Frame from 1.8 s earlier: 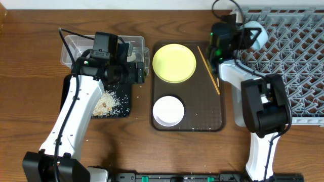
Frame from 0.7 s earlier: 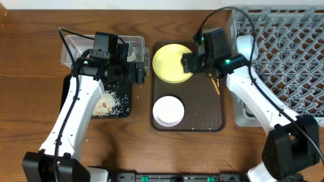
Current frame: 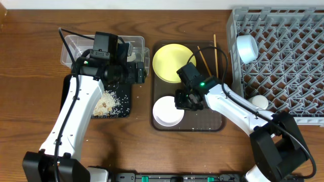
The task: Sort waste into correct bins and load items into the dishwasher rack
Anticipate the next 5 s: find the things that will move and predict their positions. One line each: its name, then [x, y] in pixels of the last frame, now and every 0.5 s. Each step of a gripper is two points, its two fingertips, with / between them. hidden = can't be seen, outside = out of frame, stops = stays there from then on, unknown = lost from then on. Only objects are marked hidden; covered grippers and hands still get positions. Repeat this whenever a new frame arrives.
pale pink bowl: [168, 111] [168, 103] [219, 87] [270, 71] [278, 69] [274, 69] [271, 69] [260, 73] [252, 76] stops
robot's right gripper: [176, 105]/[183, 106] [184, 104]/[184, 104] [254, 70]/[254, 70] [287, 71]/[287, 71] [280, 65]/[280, 65] [278, 64]/[278, 64] [275, 64]/[275, 64] [251, 64]/[256, 60] [224, 48]/[242, 38] [179, 49]/[191, 48] [188, 74]/[197, 77]

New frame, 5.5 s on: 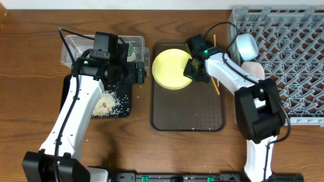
yellow plate: [173, 69] [230, 18] [283, 33] [281, 42] [279, 50] [279, 55] stops
wooden chopstick: [209, 70] [209, 70] [209, 70] [209, 70] [209, 70] [209, 70] [209, 70] [209, 70] [208, 71] [202, 79] [236, 79]
robot's right gripper: [194, 76]/[194, 76] [260, 23]/[260, 23] [308, 32]/[308, 32] [311, 40]/[311, 40] [284, 47]/[308, 43] [255, 23]/[285, 24] [190, 47]/[206, 44] [199, 71]/[210, 68] [205, 76]/[210, 75] [205, 85]/[205, 85] [240, 67]/[240, 67]

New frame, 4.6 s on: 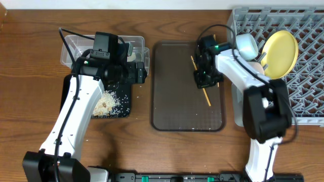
wooden chopstick: [200, 81] [248, 79] [282, 76] [272, 81] [266, 85] [266, 85] [266, 85] [266, 85] [266, 85] hidden hidden
robot's right gripper: [203, 86]/[203, 86] [263, 71]/[263, 71] [283, 75]/[283, 75] [257, 59]/[271, 60] [209, 46]/[220, 46] [208, 54]/[217, 55] [214, 56]/[222, 56] [214, 55]/[221, 56] [214, 59]/[220, 59] [211, 62]/[211, 62] [219, 48]/[219, 48]

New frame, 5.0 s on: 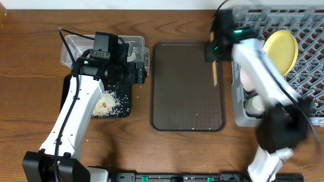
wooden chopstick: [214, 59] [283, 45] [278, 79] [267, 87] stops
robot's left gripper: [125, 76]/[146, 74] [125, 76]/[146, 74] [125, 76]/[146, 74] [125, 76]/[146, 74] [125, 76]/[146, 74] [125, 76]/[146, 74] [125, 76]/[146, 74] [125, 76]/[146, 74] [125, 76]/[146, 74] [121, 74]/[143, 73] [105, 86]/[128, 89]
robot's right gripper: [216, 52]/[216, 52] [282, 55]/[282, 55] [277, 69]/[287, 68] [271, 67]/[281, 67] [272, 54]/[310, 50] [279, 54]/[321, 50] [255, 88]/[287, 90] [244, 103]/[272, 104] stops

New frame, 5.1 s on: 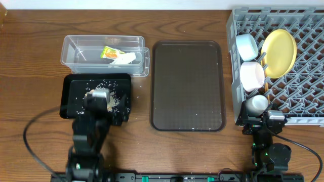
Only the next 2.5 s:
robot's left gripper: [102, 94]/[125, 96] [101, 103]/[124, 106] stops

